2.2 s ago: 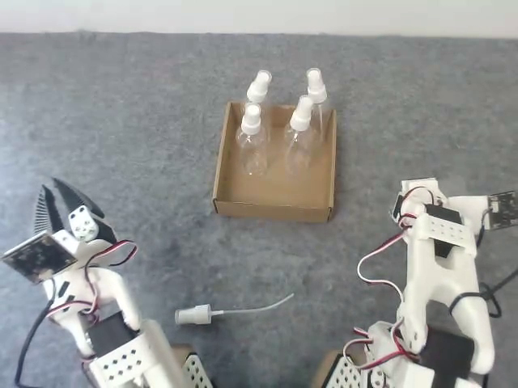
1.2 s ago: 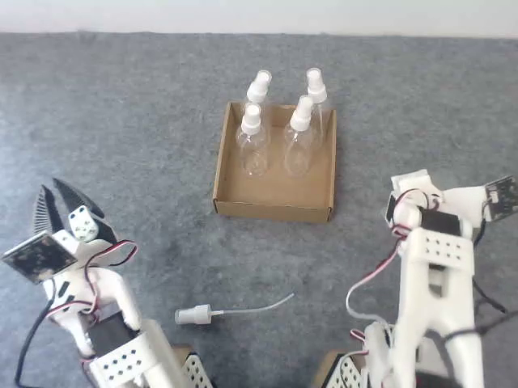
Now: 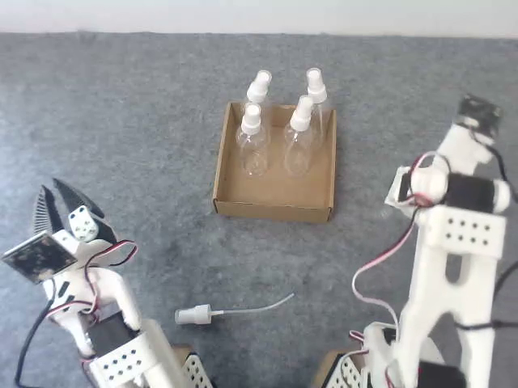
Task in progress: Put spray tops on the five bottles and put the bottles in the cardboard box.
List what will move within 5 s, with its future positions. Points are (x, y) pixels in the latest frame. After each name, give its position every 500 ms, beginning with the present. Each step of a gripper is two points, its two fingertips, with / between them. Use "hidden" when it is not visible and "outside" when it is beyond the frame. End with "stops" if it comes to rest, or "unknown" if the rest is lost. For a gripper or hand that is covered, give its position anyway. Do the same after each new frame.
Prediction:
clear plastic bottle: (422, 206) (422, 206) (422, 206) (422, 206) (425, 206) (429, 208) hidden hidden hidden hidden (456, 215)
right gripper: (409, 200)/(427, 209) (433, 200)/(455, 195) (429, 209)/(445, 191) (429, 215)/(436, 189) (415, 220)/(417, 192) (417, 220)/(418, 194) (425, 218)/(429, 196) (425, 215)/(432, 196) (428, 209)/(436, 188) (434, 204)/(442, 180) (446, 208)/(453, 180)

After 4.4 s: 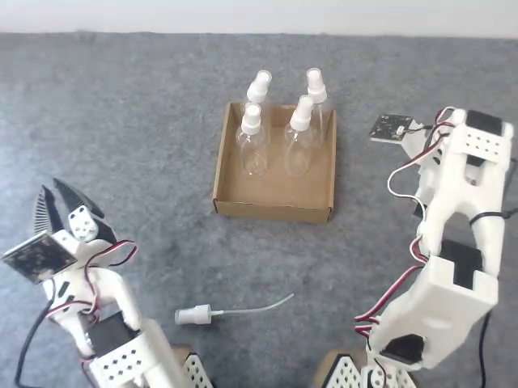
clear plastic bottle: hidden (456, 215) (456, 215) (456, 215) (457, 216) (458, 221) hidden hidden (459, 227) stops
right gripper: (431, 204)/(439, 181) (444, 205)/(451, 178) (456, 220)/(462, 188) (454, 229)/(457, 196) (451, 233)/(454, 203) (450, 233)/(455, 207) (447, 232)/(457, 208) (444, 231)/(459, 209) (445, 232)/(459, 210) (447, 236)/(461, 214) (443, 233)/(458, 211)

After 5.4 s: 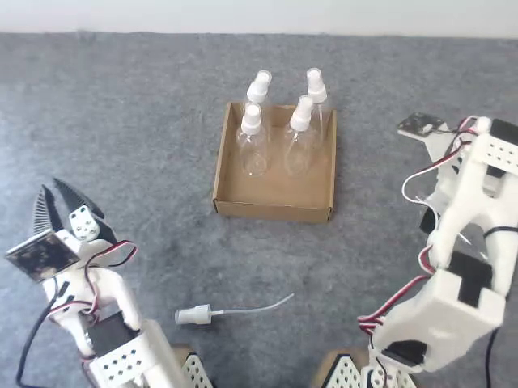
clear plastic bottle: (455, 230) (440, 233) (429, 235) hidden hidden hidden (396, 238) stops
left gripper: (43, 184)/(53, 178) (43, 184)/(53, 178) (43, 184)/(53, 178) (43, 184)/(53, 178) (43, 185)/(53, 178) (42, 186)/(52, 179) (59, 184)/(72, 177) (112, 186)/(128, 181) (175, 204)/(191, 210) (194, 217)/(207, 228) (198, 257)/(206, 275)
right gripper: (439, 230)/(456, 209) (425, 234)/(446, 217) (409, 236)/(434, 223) (390, 234)/(419, 229) (384, 234)/(413, 234) (384, 234)/(412, 237) stops

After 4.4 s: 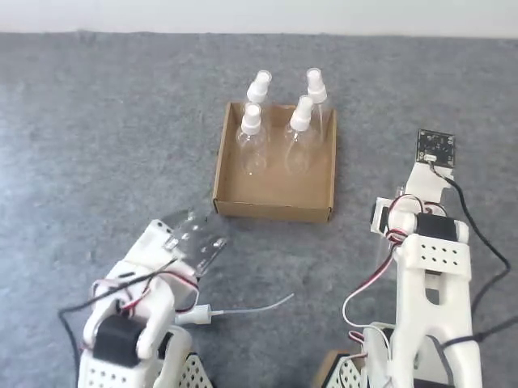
white spray top with tube: (215, 313) (215, 313) (215, 313) (215, 313) (215, 313) (193, 296) (170, 280) (147, 267) (124, 271) (100, 274) (87, 286)
left gripper: (193, 209)/(207, 219) (197, 249)/(206, 266) (202, 289)/(206, 312) (205, 294)/(203, 318) (210, 304)/(208, 320) (188, 288)/(189, 301) (166, 273)/(169, 283) (141, 261)/(147, 268) (107, 266)/(114, 271) (72, 271)/(81, 274) (41, 272)/(57, 272)

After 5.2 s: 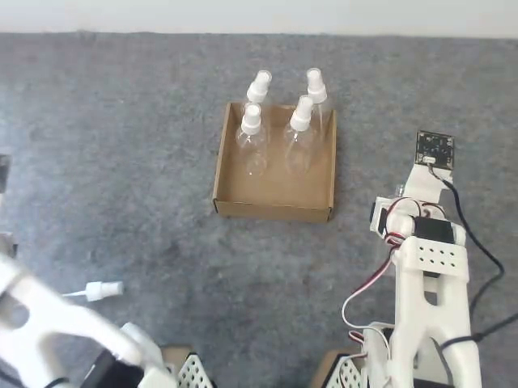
left gripper: (29, 272)/(50, 270) (34, 268)/(53, 280) (58, 275)/(73, 293) (84, 277)/(94, 297) (90, 278)/(97, 299) (93, 281)/(98, 300) (97, 281)/(101, 294) (98, 275)/(103, 287) (96, 273)/(101, 285) (86, 263)/(92, 274) (64, 239)/(73, 248)

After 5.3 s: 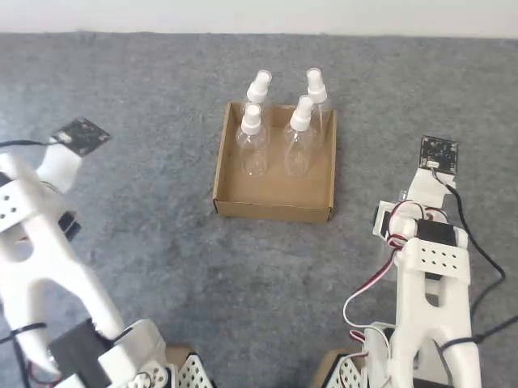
white spray top with tube: hidden hidden hidden hidden hidden hidden hidden (101, 161) (112, 146) (114, 139) (115, 132)
clear plastic bottle: (397, 240) (397, 240) (397, 240) (397, 240) (397, 240) (397, 240) (398, 239) (400, 232) (396, 206) (357, 201) (318, 196)
left gripper: (50, 225)/(61, 233) (42, 210)/(54, 217) (37, 204)/(50, 209) (34, 195)/(48, 198) (34, 183)/(49, 182) (44, 164)/(58, 160) (55, 145)/(75, 137) (66, 126)/(91, 115) (73, 112)/(99, 99) (68, 111)/(96, 96) (64, 110)/(93, 93)
right gripper: (384, 238)/(412, 242) (384, 238)/(412, 242) (384, 238)/(412, 242) (384, 238)/(412, 242) (384, 238)/(412, 242) (384, 238)/(412, 242) (385, 235)/(413, 240) (386, 223)/(415, 228) (379, 180)/(414, 187) (336, 181)/(373, 178) (292, 183)/(332, 170)

